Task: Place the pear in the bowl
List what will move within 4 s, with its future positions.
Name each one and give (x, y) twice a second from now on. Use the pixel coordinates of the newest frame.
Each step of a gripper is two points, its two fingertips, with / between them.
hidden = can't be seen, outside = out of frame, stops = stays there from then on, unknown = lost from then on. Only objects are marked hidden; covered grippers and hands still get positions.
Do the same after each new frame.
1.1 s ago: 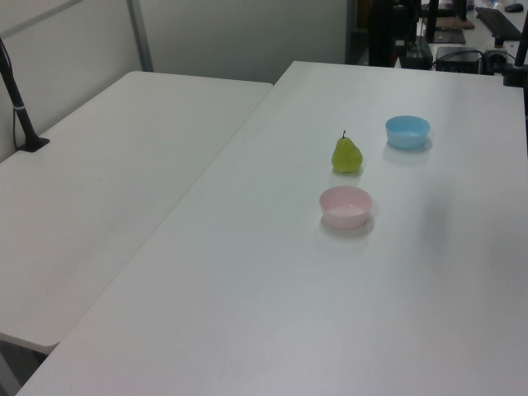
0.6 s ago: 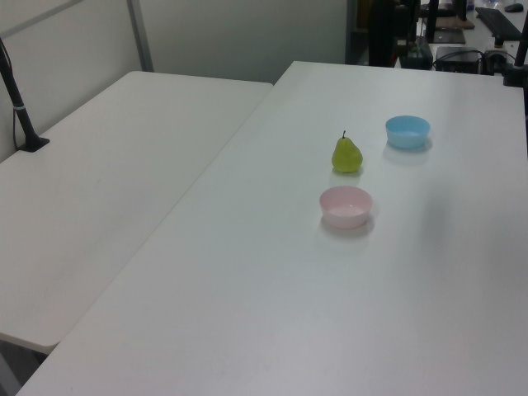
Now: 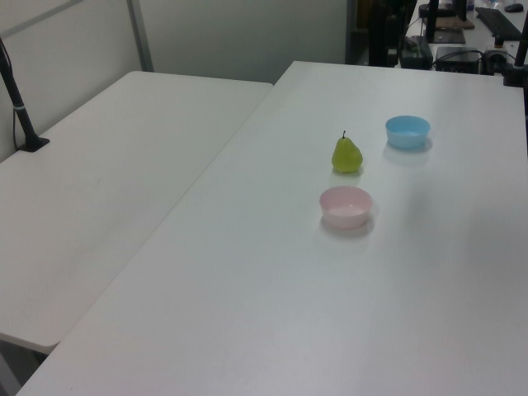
green pear: (347, 156) (347, 156) (347, 156) (347, 156) (346, 148) (339, 139) (334, 160) (339, 197) (348, 205)
gripper: (398, 52)/(392, 66) (374, 94)/(368, 110) (352, 133)/(347, 152) (350, 146)/(346, 161) (350, 149)/(347, 161) (346, 116)/(342, 127) (336, 163)/(333, 176) (342, 187)/(339, 203) (347, 137)/(339, 157)

